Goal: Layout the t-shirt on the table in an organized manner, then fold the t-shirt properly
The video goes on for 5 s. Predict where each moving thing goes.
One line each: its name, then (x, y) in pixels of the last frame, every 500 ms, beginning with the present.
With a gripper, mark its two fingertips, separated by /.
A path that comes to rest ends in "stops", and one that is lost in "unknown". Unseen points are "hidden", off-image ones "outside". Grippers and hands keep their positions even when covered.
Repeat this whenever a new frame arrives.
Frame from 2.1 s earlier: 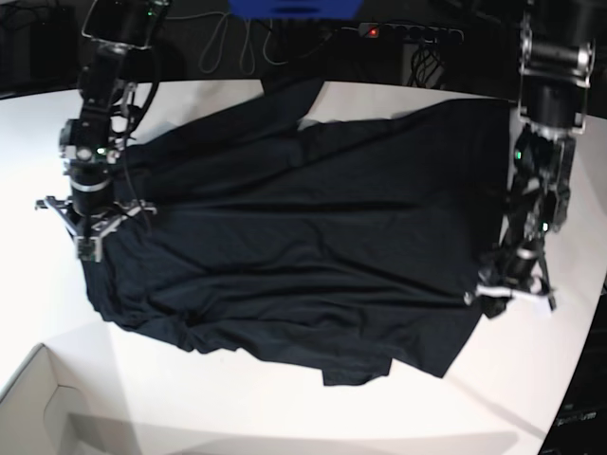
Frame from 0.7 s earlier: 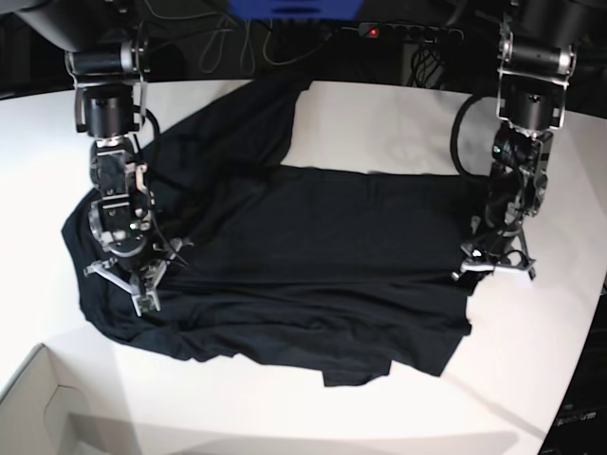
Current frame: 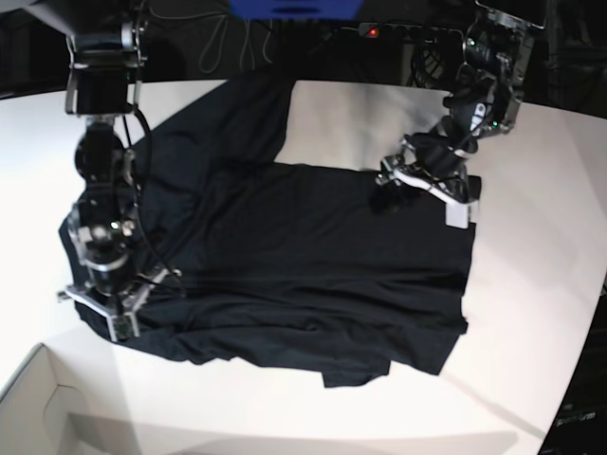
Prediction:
black long-sleeved t-shirt: (272, 250) (272, 250) (272, 250) (278, 253) (295, 262) (299, 269) (298, 273) (298, 273) (298, 274) (296, 282) (298, 282)
robot's left gripper: (392, 210)/(376, 214) (333, 162)/(310, 163) (292, 150)/(267, 142) (286, 155)/(284, 154) (321, 267)/(320, 267) (302, 356)/(301, 356) (338, 294)/(304, 291) (358, 166)/(320, 156) (354, 149)/(336, 146) (412, 224)/(411, 224) (507, 257)/(506, 257)
robot's right gripper: (131, 324)/(130, 324) (117, 291)/(116, 291) (115, 270)/(113, 270) (99, 263)/(98, 263) (122, 224)/(121, 224) (130, 201)/(129, 201) (129, 209)/(128, 209) (133, 221)/(132, 221) (132, 218)/(131, 218) (132, 219)/(131, 219) (197, 214)/(196, 215)

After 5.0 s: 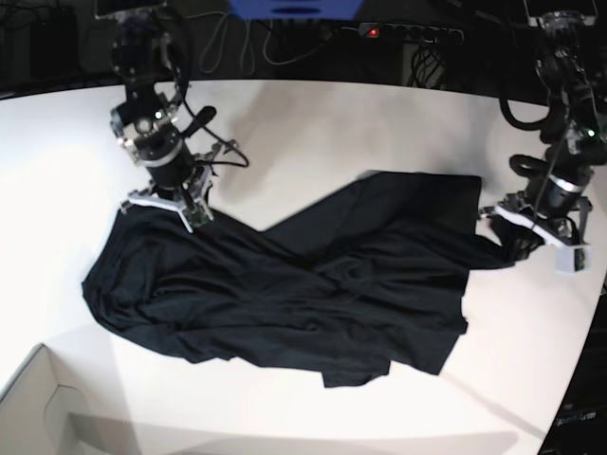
black long-sleeved t-shirt: (298, 282) (298, 282) (296, 281) (294, 279) (290, 269) (285, 250) (284, 250) (283, 250) (283, 246) stops
robot's left gripper: (506, 257)/(505, 257) (507, 242)/(506, 242) (536, 251)/(535, 251) (549, 254)/(548, 254) (518, 201)/(517, 201) (502, 176)/(501, 176) (486, 152)/(486, 152) (486, 152)/(485, 152) (479, 132)/(456, 139) (533, 157)/(512, 169) (468, 184)/(449, 196)
robot's right gripper: (198, 213)/(197, 214) (190, 220)/(165, 234) (207, 221)/(192, 232) (165, 235)/(163, 236) (136, 188)/(135, 189) (130, 168)/(129, 169) (119, 169)/(118, 170) (97, 164)/(96, 164) (102, 161)/(101, 161) (86, 158)/(85, 159) (89, 147)/(87, 148)

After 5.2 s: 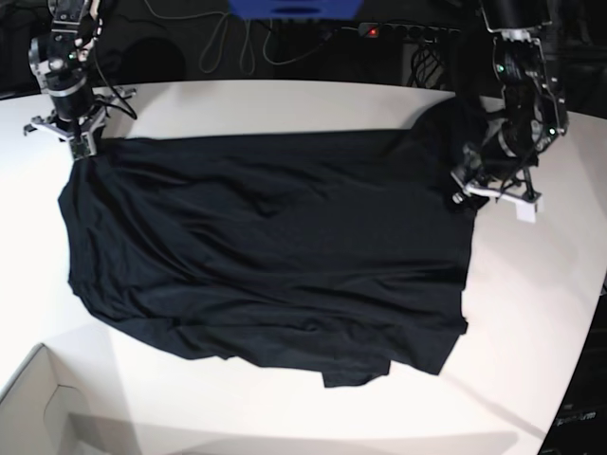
black long-sleeved t-shirt: (283, 243) (285, 240) (287, 237) (287, 236) (287, 235) (287, 231) (287, 227) stops
robot's left gripper: (467, 191)/(450, 204) (503, 178)/(487, 193) (506, 177)/(490, 192) (506, 178)/(490, 193) (517, 193)/(496, 206) (499, 133)/(479, 145) (503, 147)/(483, 160) (502, 150)/(482, 163) (528, 184)/(507, 197) (521, 194)/(504, 210) (532, 173)/(514, 188)
robot's right gripper: (92, 150)/(89, 151) (100, 147)/(79, 153) (176, 152)/(148, 160) (198, 130)/(172, 138) (197, 123)/(172, 131) (193, 123)/(168, 131) (188, 95)/(162, 104) (186, 85)/(160, 94) (176, 109)/(149, 119) (176, 116)/(149, 127) (177, 116)/(149, 126)

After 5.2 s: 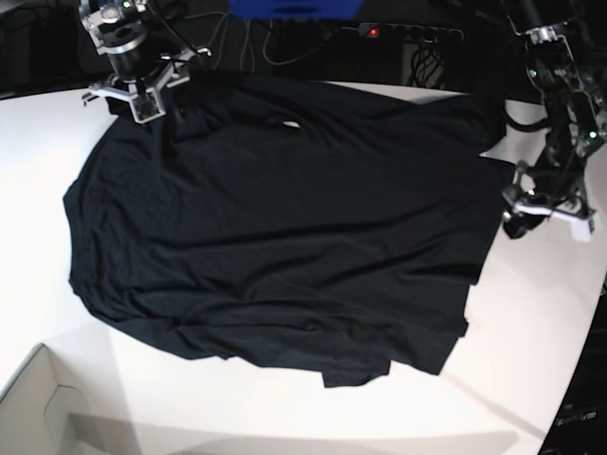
black long-sleeved t-shirt: (287, 224) (287, 224) (293, 221) (293, 221) (297, 225) (299, 233) (302, 243) (299, 242) stops
robot's left gripper: (530, 214)/(511, 228) (485, 199)/(465, 211) (511, 174)/(493, 187) (511, 175)/(492, 188) (510, 177)/(492, 190) (505, 187)/(486, 201) (505, 232)/(486, 246) (502, 256)/(487, 273) (487, 155)/(467, 167) (501, 107)/(485, 124) (476, 99)/(457, 114)
robot's right gripper: (177, 116)/(149, 126) (176, 114)/(148, 124) (176, 115)/(148, 125) (139, 168)/(112, 174) (123, 193)/(100, 197) (108, 230)/(86, 232) (90, 257)/(66, 261) (105, 232)/(78, 236) (100, 202)/(69, 206) (114, 185)/(83, 189) (127, 167)/(95, 173)

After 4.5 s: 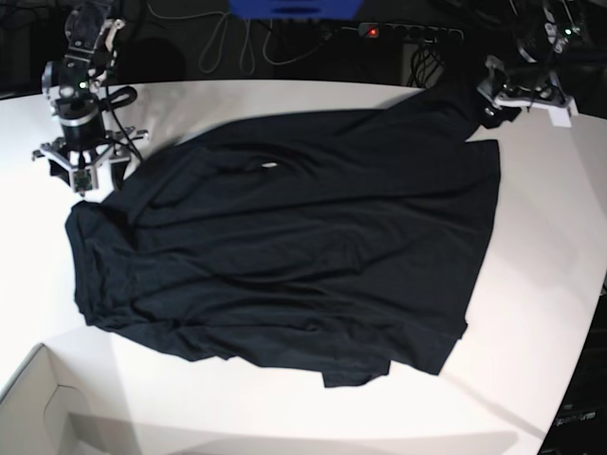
black long-sleeved t-shirt: (296, 241) (296, 241) (296, 241) (296, 241) (295, 242) (295, 243) (295, 244) (293, 250) (290, 259) (290, 257) (289, 251)
robot's left gripper: (501, 107)/(485, 124) (476, 99)/(457, 114) (465, 98)/(461, 101) (469, 107)/(468, 108) (476, 142)/(475, 143) (483, 159)/(482, 160) (483, 163)/(482, 163) (488, 177)/(487, 178) (497, 177)/(496, 178) (496, 162)/(495, 163) (494, 150)/(493, 151)
robot's right gripper: (114, 185)/(83, 189) (127, 167)/(95, 173) (129, 162)/(96, 168) (182, 153)/(148, 165) (200, 138)/(170, 153) (198, 138)/(170, 154) (200, 146)/(175, 161) (186, 143)/(184, 145) (170, 148)/(169, 149) (168, 191)/(166, 193) (158, 134)/(156, 135)

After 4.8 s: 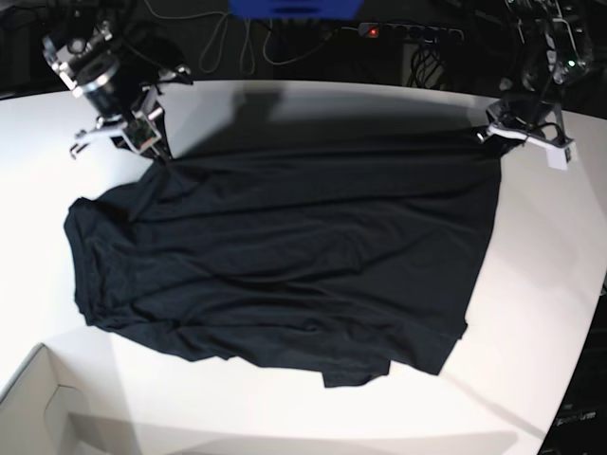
black long-sleeved t-shirt: (290, 254) (287, 248) (285, 243) (288, 244) (290, 245) (290, 245) (290, 238) (290, 231) stops
robot's left gripper: (494, 151)/(493, 152) (492, 149)/(491, 150) (494, 141)/(493, 142) stops
robot's right gripper: (163, 159)/(161, 160) (144, 112)/(142, 114) (139, 91)/(137, 93) (141, 99)/(140, 100) (175, 142)/(156, 154) (194, 156)/(167, 174) (170, 145)/(168, 147) (162, 116)/(160, 118) (151, 119)/(149, 121) (164, 100)/(137, 120) (188, 116)/(159, 138)

